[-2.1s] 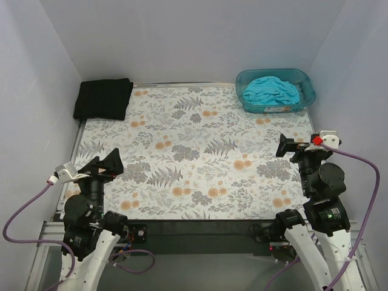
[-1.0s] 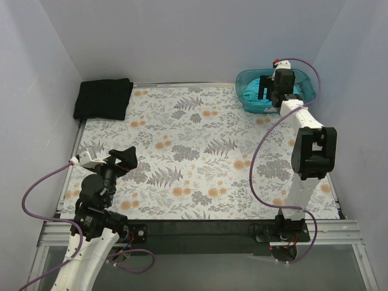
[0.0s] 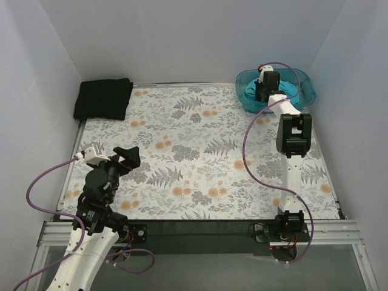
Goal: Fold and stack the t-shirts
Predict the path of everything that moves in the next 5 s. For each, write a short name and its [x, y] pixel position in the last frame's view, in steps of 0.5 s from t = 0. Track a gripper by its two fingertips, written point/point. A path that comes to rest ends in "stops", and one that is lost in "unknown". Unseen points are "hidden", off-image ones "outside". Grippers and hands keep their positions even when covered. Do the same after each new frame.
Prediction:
turquoise t-shirt: [271, 92] [248, 82] [225, 109] [202, 160] [198, 170] [198, 170] [198, 170] [189, 156] [183, 151] [179, 150] [182, 148]
robot's left gripper: [118, 154]/[137, 146] [116, 155]/[135, 146] [116, 155]/[135, 146] [137, 157]/[156, 152] [195, 167]/[211, 173] [221, 187]/[232, 198] [223, 191]/[225, 193] [194, 136]/[197, 137] [168, 117]/[171, 117] [160, 114]/[163, 114] [136, 104]/[139, 103]
robot's right gripper: [259, 95]/[259, 95] [261, 48]/[262, 48] [220, 67]/[221, 66] [234, 139]/[249, 135] [262, 154]/[277, 157] [259, 163]/[272, 167] [257, 165]/[271, 169] [249, 163]/[261, 165] [224, 156]/[233, 156] [207, 157]/[213, 157] [241, 134]/[242, 133]

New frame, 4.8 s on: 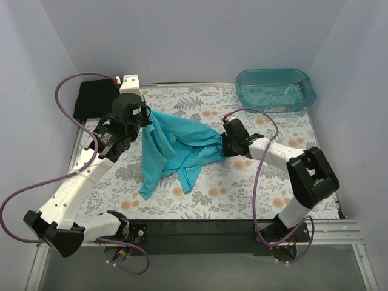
turquoise t-shirt: [176, 149] [191, 146] [206, 143] [209, 155] [206, 169] [206, 169] [206, 169] [208, 167] stops
robot's left gripper: [142, 110]/[145, 110] [116, 98]/[119, 97] [80, 97]/[83, 96] [143, 125]/[146, 124] [141, 125]/[152, 123] [123, 133]/[141, 125] [133, 162]/[146, 155] [145, 175]/[154, 170] [149, 160]/[156, 155] [136, 150]/[151, 142] [146, 175]/[153, 170]
robot's right gripper: [225, 152]/[225, 152] [281, 98]/[281, 98] [347, 85]/[348, 85] [270, 115]/[270, 114] [263, 128]/[269, 126] [227, 138]/[237, 133] [193, 199]/[196, 191] [200, 200]/[203, 191] [206, 193]/[209, 185] [202, 197]/[204, 189] [180, 198]/[181, 196]

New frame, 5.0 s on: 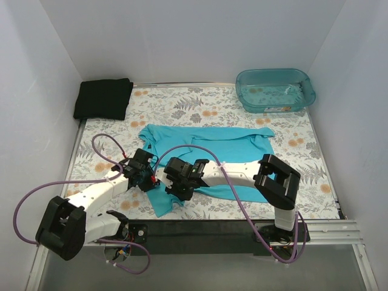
robot's left gripper: [154, 187]/[159, 183] [147, 191]/[152, 187] [143, 185]/[149, 180] [146, 192]/[152, 187] [146, 192]/[151, 188] [144, 194]/[149, 190] [140, 170]/[150, 163] [145, 171]/[154, 165] [136, 184]/[142, 178] [136, 169]/[147, 159] [147, 149]/[157, 142]
robot's right gripper: [181, 200]/[181, 198] [187, 202]/[188, 200] [191, 204]/[191, 201] [180, 199]/[181, 196] [182, 202]/[182, 199] [187, 206]/[187, 203] [194, 201]/[195, 196] [213, 170]/[218, 165] [228, 163]/[235, 160] [252, 143]/[262, 144] [266, 134]/[274, 138]

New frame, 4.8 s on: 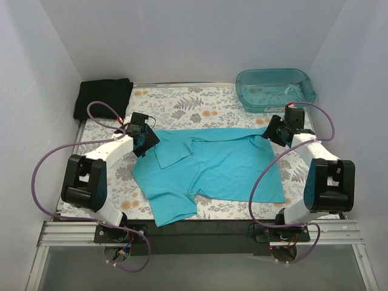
robot's left gripper: [145, 151]/[156, 143] [152, 146]/[159, 141] [154, 141]/[156, 140] [152, 140]/[154, 139] [146, 131]/[147, 130] [140, 131]/[142, 130] [140, 135]/[141, 133] stops
robot's right gripper: [264, 136]/[273, 140] [270, 133]/[277, 138] [270, 131]/[278, 136] [270, 129]/[274, 132] [272, 123]/[272, 123] [267, 119]/[267, 119] [263, 138]/[268, 140] [262, 141]/[268, 145] [263, 132]/[269, 140] [261, 134]/[265, 143] [260, 134]/[264, 143]

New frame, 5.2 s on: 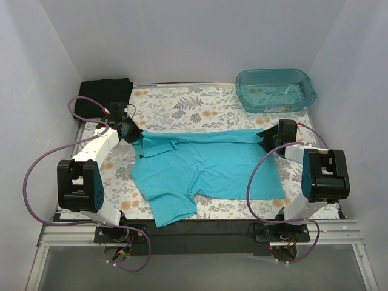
robot's left gripper: [141, 137]/[143, 136] [141, 137]/[143, 136] [141, 137]/[142, 135] [140, 136]/[142, 135] [141, 136]/[142, 134] [141, 136]/[142, 134] [141, 136]/[142, 135] [141, 136]/[142, 134] [139, 135]/[141, 133] [138, 121]/[140, 119] [139, 122]/[141, 121]
robot's right gripper: [259, 134]/[262, 143] [256, 133]/[259, 142] [264, 132]/[267, 140] [266, 132]/[270, 140] [256, 134]/[260, 142] [257, 132]/[261, 138] [260, 132]/[263, 137] [261, 135]/[263, 139] [264, 136]/[265, 136] [270, 109]/[270, 110] [267, 111]/[267, 112]

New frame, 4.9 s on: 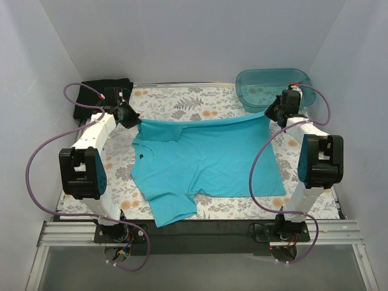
turquoise t-shirt: [206, 162] [206, 163] [206, 164] [206, 166] [206, 168] [206, 170] [206, 171] [206, 169] [206, 164] stops
robot's left gripper: [139, 122]/[141, 121] [139, 125]/[141, 124] [139, 126]/[140, 124] [139, 131]/[141, 130] [140, 138]/[142, 136] [141, 147]/[143, 145] [142, 150]/[143, 149] [142, 152]/[144, 151] [143, 131]/[145, 130] [145, 124]/[151, 118] [143, 137]/[150, 131]
robot's right gripper: [267, 111]/[267, 112] [267, 114]/[267, 114] [269, 116]/[269, 116] [271, 121]/[272, 121] [272, 130]/[273, 130] [271, 138]/[271, 138] [270, 141]/[270, 141] [270, 143]/[270, 143] [270, 122]/[271, 122] [266, 118]/[266, 118] [265, 118]/[266, 119]

